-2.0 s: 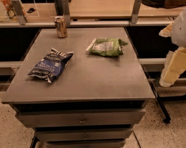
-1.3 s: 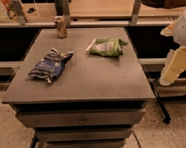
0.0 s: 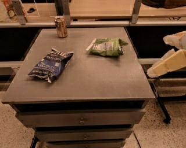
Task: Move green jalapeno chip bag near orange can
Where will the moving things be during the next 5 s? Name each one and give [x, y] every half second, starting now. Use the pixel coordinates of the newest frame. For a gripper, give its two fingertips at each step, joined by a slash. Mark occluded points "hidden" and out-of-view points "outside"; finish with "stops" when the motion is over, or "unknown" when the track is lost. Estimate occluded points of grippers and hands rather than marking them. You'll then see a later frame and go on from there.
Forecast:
robot gripper: [150, 74]/[164, 39] [149, 74]/[163, 38] [148, 74]/[161, 37] [143, 72]/[157, 35] [133, 66]/[147, 31] [126, 60]/[144, 25] [122, 56]/[139, 22] [119, 55]/[133, 24] [117, 55]/[127, 27] [113, 56]/[122, 30] [110, 57]/[117, 33]

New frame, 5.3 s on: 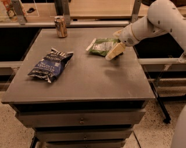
green jalapeno chip bag: [107, 47] [106, 47] [108, 45] [107, 41] [98, 38] [87, 39] [78, 38] [71, 35] [64, 33] [63, 32] [62, 31]
robot gripper: [108, 58]/[114, 35] [109, 52]/[112, 38] [111, 45]/[113, 36] [110, 39]/[112, 32] [101, 36]/[103, 30] [91, 37]/[93, 30] [82, 36]/[84, 29] [75, 33]/[77, 27] [67, 31]/[70, 25] [67, 29]/[70, 24] [66, 29]/[69, 24]

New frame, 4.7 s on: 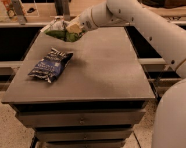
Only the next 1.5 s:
green jalapeno chip bag: [63, 31] [63, 31] [65, 30] [70, 32]
robot gripper: [67, 29]/[70, 23] [66, 29]/[69, 24] [69, 28]/[71, 23] [72, 30]/[74, 25]

